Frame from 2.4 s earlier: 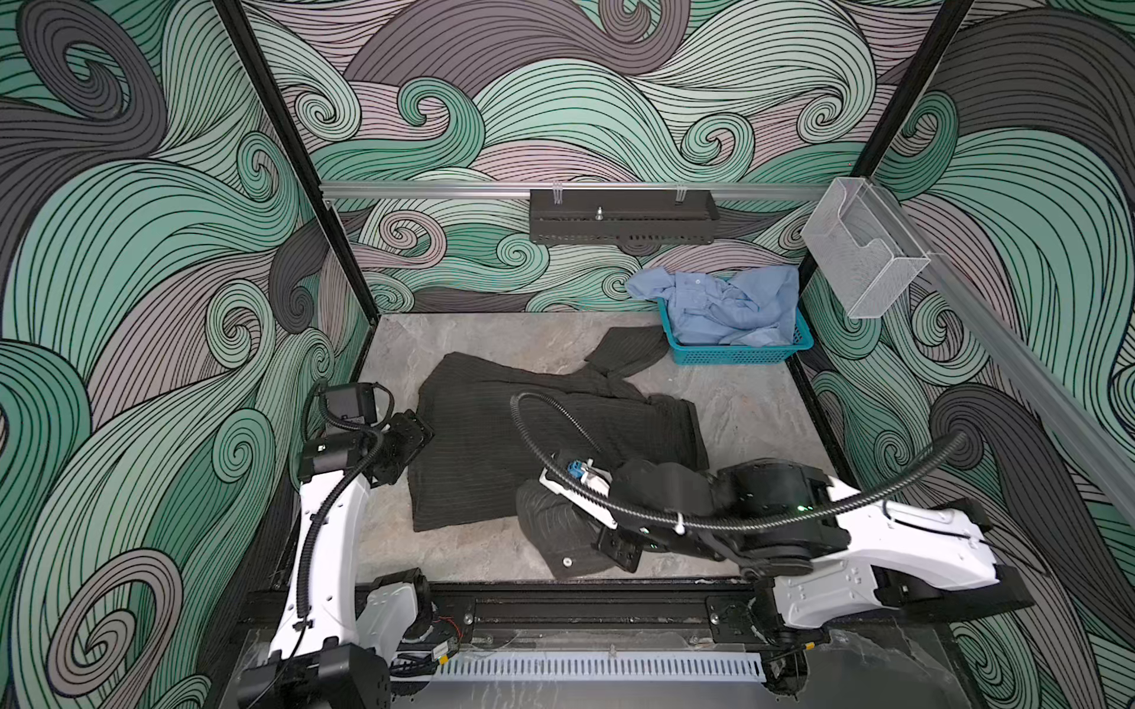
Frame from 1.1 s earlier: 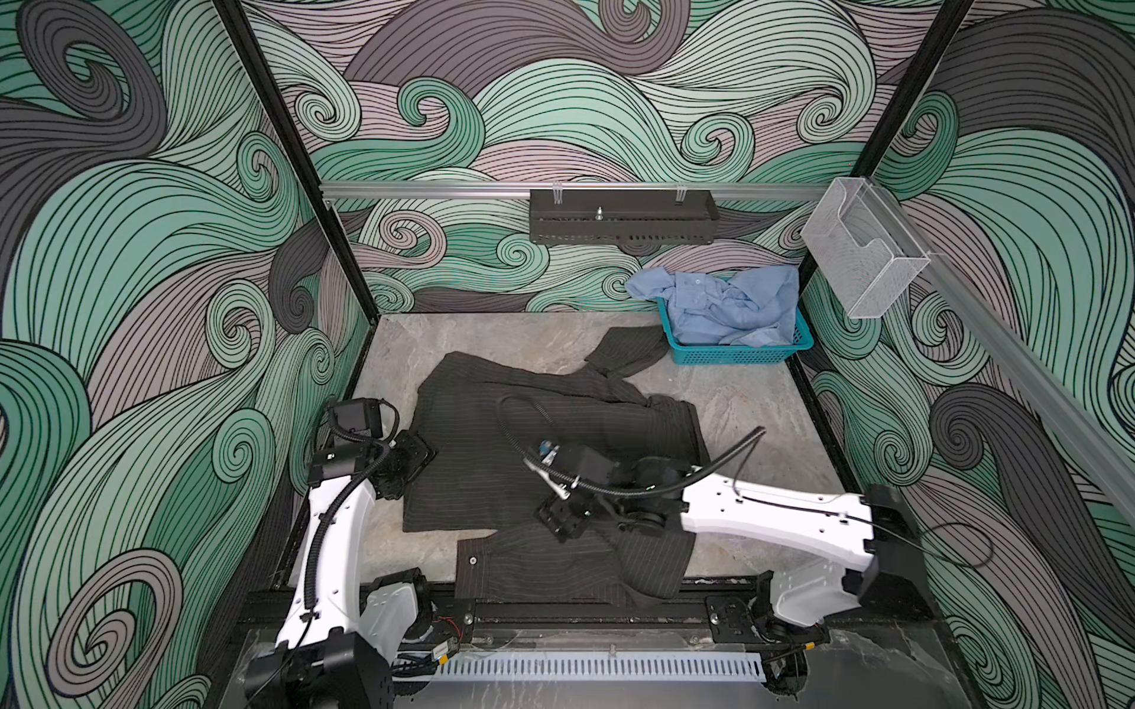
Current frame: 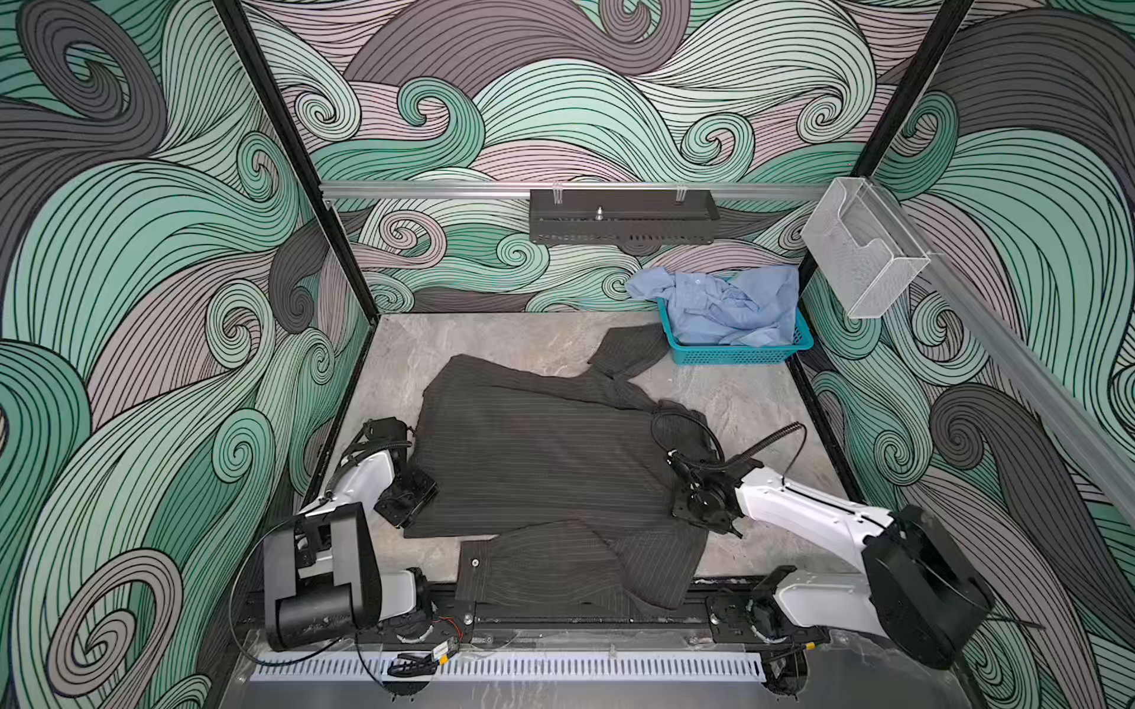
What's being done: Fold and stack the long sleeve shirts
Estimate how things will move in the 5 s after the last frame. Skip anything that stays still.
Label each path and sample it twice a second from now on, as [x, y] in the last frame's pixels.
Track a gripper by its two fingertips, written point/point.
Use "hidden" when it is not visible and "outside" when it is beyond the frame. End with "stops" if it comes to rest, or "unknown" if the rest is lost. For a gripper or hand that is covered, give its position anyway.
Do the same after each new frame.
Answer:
robot's left gripper: [415, 521]/[429, 504] [426, 451]/[441, 434] [439, 489]/[453, 471] [430, 472]/[447, 452] [426, 459]/[444, 440] [426, 458]/[444, 439] [425, 449]/[443, 430] [428, 431]/[444, 412] [430, 430]/[446, 410] [429, 427]/[445, 406] [446, 472]/[461, 452]
robot's right gripper: [676, 511]/[705, 519] [666, 437]/[694, 447] [673, 474]/[699, 484] [644, 364]/[670, 375] [626, 359]/[643, 365] [624, 314]/[625, 314] [628, 301]/[629, 300] [622, 271]/[627, 270] [615, 295]/[641, 287] [632, 328]/[662, 322] [647, 435]/[671, 438]

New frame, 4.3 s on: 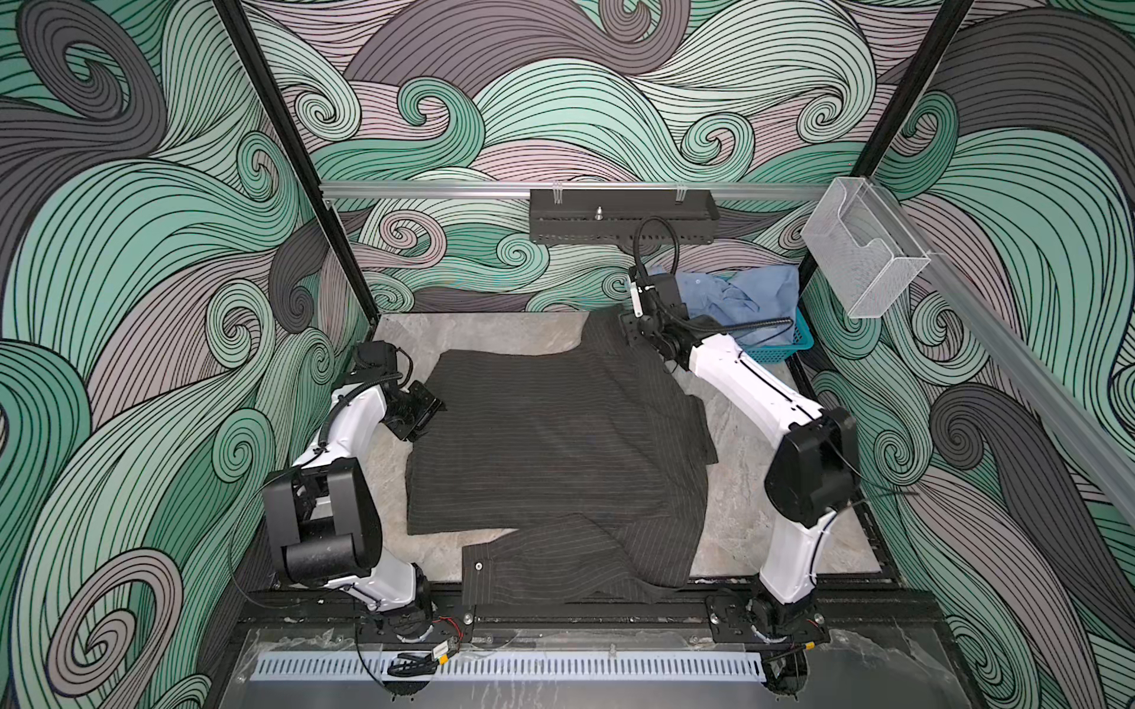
robot's left gripper: [430, 429]/[445, 409] [442, 445]/[457, 426] [441, 479]/[455, 457] [446, 467]/[458, 445] [432, 443]/[449, 416] [417, 512]/[436, 477] [426, 538]/[440, 501] [412, 528]/[424, 498] [428, 505]/[428, 504] [431, 500]/[432, 499] [431, 494]/[432, 493]
robot's right gripper: [625, 320]/[653, 312] [640, 389]/[664, 389] [663, 454]/[687, 462] [671, 443]/[694, 451] [675, 411]/[700, 417] [686, 443]/[715, 456] [685, 466]/[712, 482] [684, 469]/[711, 484] [685, 499]/[712, 517] [668, 540]/[695, 561] [664, 558]/[669, 563]

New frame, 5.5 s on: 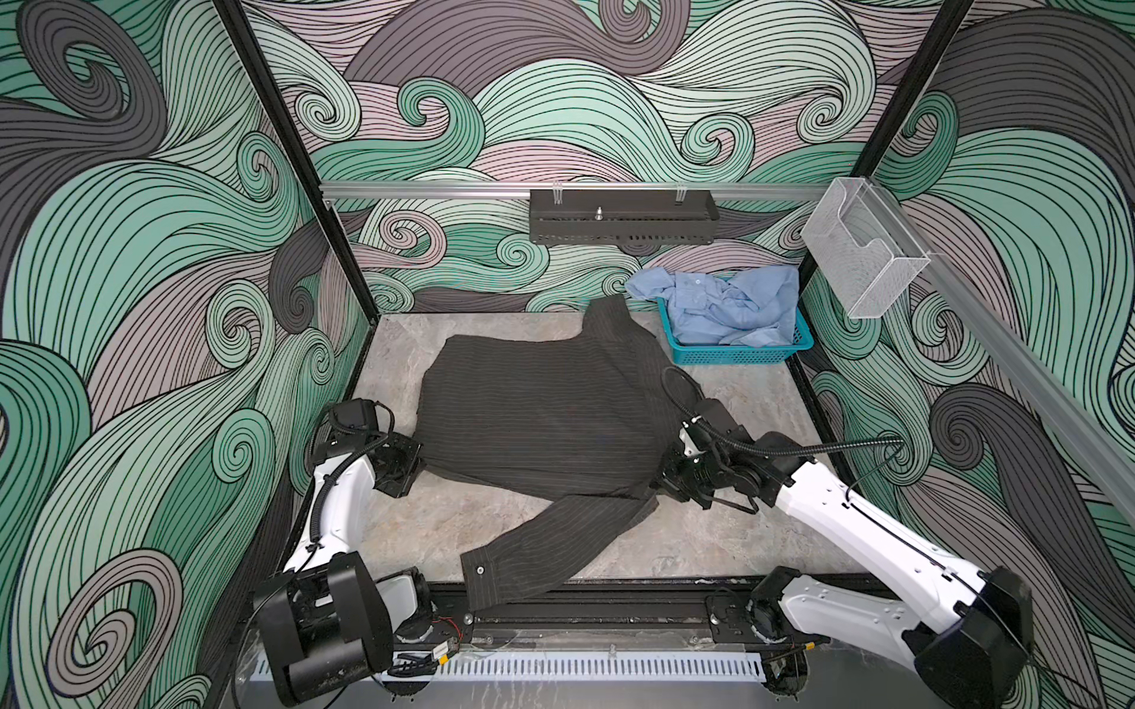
dark pinstriped long sleeve shirt: [564, 438] [567, 417] [569, 413] [569, 411] [569, 411] [569, 411] [568, 427] [567, 436] stops
robot's left gripper: [424, 466]/[424, 465] [423, 436]/[423, 435] [432, 425]/[432, 424] [431, 428]/[431, 427] [419, 416]/[428, 395] [452, 440]/[458, 430] [452, 456]/[459, 444] [442, 476]/[457, 454] [489, 557]/[513, 544] [526, 588]/[552, 579] [547, 585]/[560, 580]
robot's right gripper: [652, 484]/[653, 485] [655, 407]/[655, 407] [648, 390]/[649, 390] [652, 399]/[653, 400] [657, 384]/[676, 394] [660, 433]/[671, 439] [672, 463]/[683, 469] [690, 478]/[707, 486] stops

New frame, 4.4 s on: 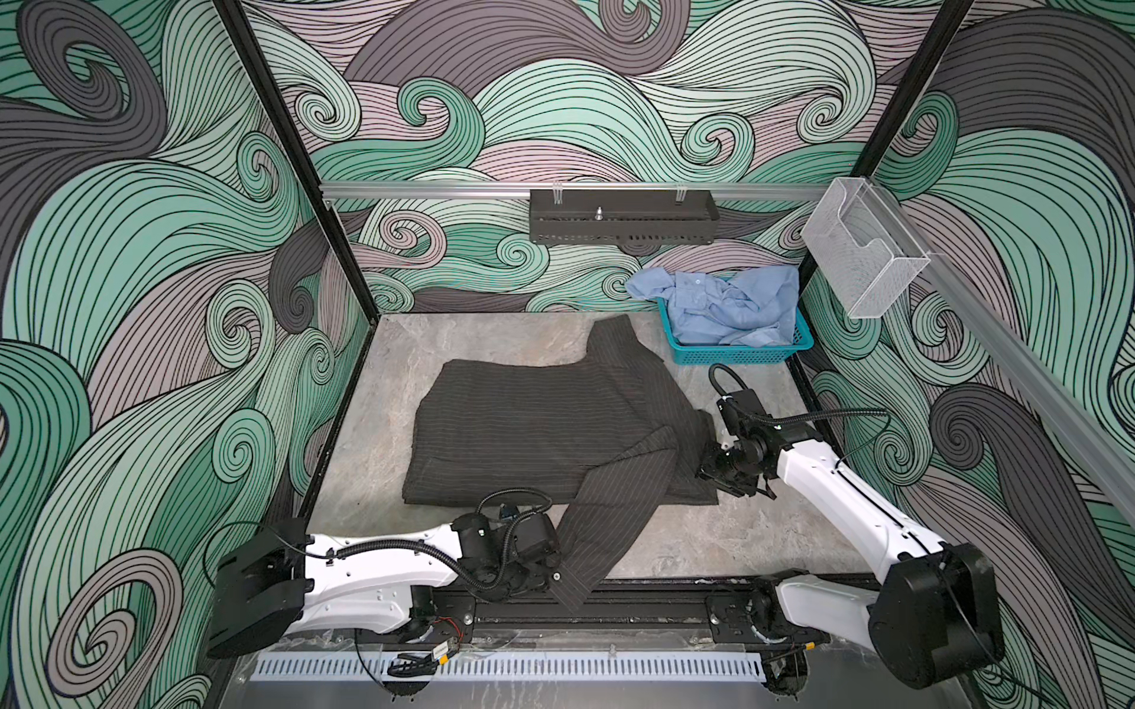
robot's left gripper: [519, 589]/[546, 581] [537, 587]/[558, 579] [552, 553]/[553, 552] [488, 465]/[489, 465] [472, 403]/[473, 403] [468, 380]/[469, 379] [461, 413]/[462, 413] [488, 351]/[489, 350] [460, 452]/[461, 451] [434, 466]/[435, 465] [452, 427]/[453, 426]

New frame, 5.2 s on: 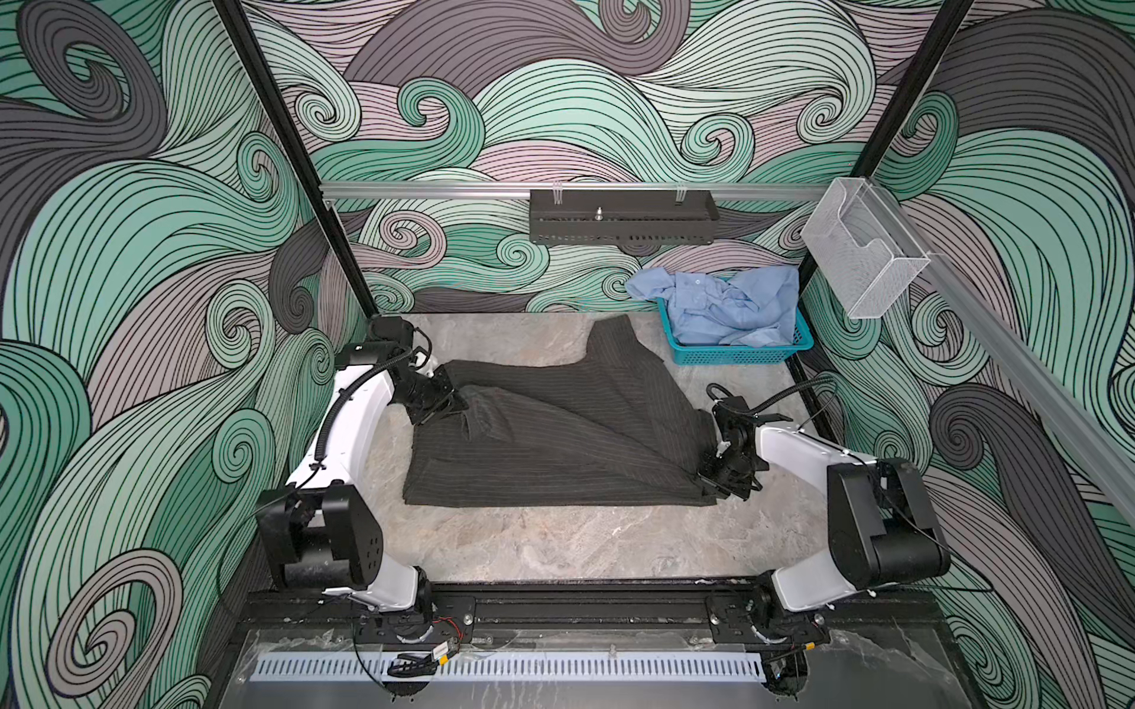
dark pinstriped long sleeve shirt: [566, 431] [566, 431] [566, 431] [566, 431] [566, 431] [569, 432] [571, 432] [572, 439] [584, 463] stops
robot's left gripper: [466, 408]/[467, 407] [453, 447]/[454, 446] [418, 460]/[420, 459] [420, 470]/[421, 469] [420, 464]/[426, 460] [410, 461]/[431, 449] [468, 471]/[486, 462] [456, 498]/[474, 489] [456, 501]/[476, 489] [475, 495]/[493, 483] [463, 511]/[482, 497]
robot's right gripper: [705, 493]/[705, 494] [705, 493]/[705, 494] [705, 494]/[706, 494] [705, 493]/[706, 494] [707, 493]/[708, 494] [712, 488]/[713, 489] [669, 458]/[675, 461] [664, 483]/[668, 484] [684, 506]/[692, 508] [656, 480]/[662, 481] [662, 492]/[671, 494]

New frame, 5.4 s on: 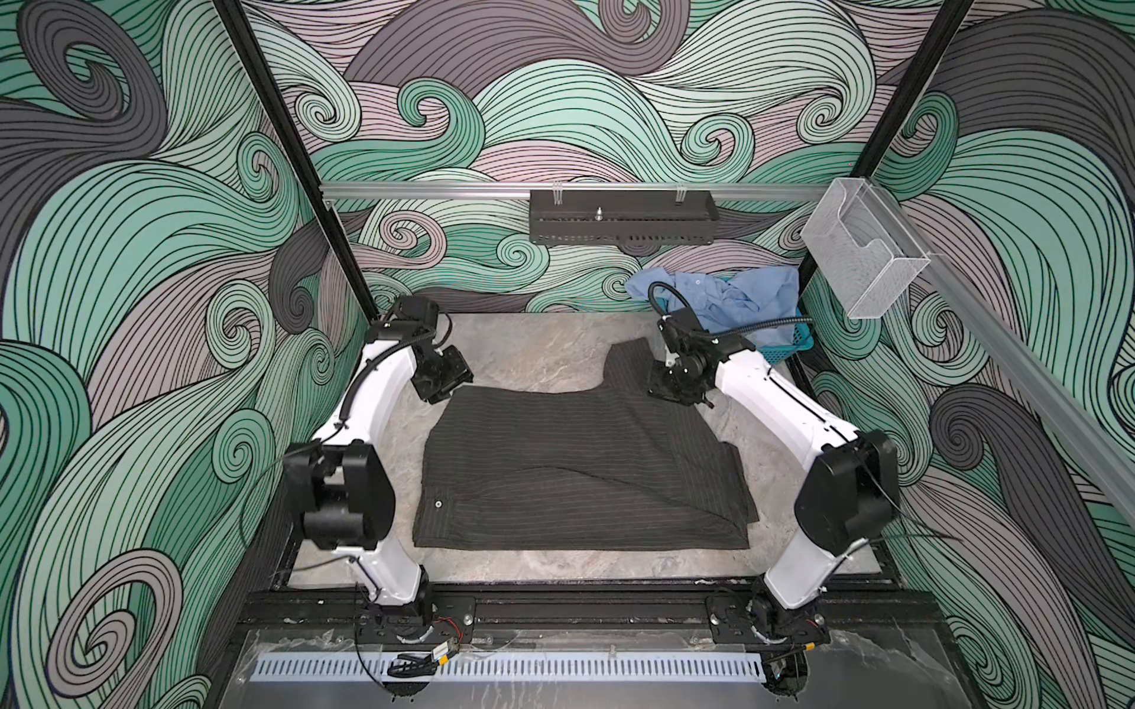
dark pinstriped long sleeve shirt: [585, 464] [585, 464] [585, 464] [584, 464] [583, 464] [582, 464] [582, 464] [582, 471] [582, 479] stops
robot's left gripper: [451, 395]/[471, 380] [450, 385]/[469, 374] [458, 393]/[472, 386] [456, 392]/[457, 392] [453, 388]/[454, 388] [454, 390]/[455, 389] [454, 390]/[455, 389] [447, 402]/[448, 401] [442, 430]/[443, 430] [444, 455]/[445, 455] [433, 464]/[448, 461]
robot's right gripper: [650, 391]/[669, 395] [652, 368]/[671, 372] [650, 369]/[669, 373] [643, 353]/[661, 357] [627, 350]/[651, 353] [620, 335]/[643, 339] [629, 341]/[630, 341] [635, 348]/[636, 348] [655, 407]/[655, 407] [665, 442]/[666, 442] [657, 454]/[670, 453]

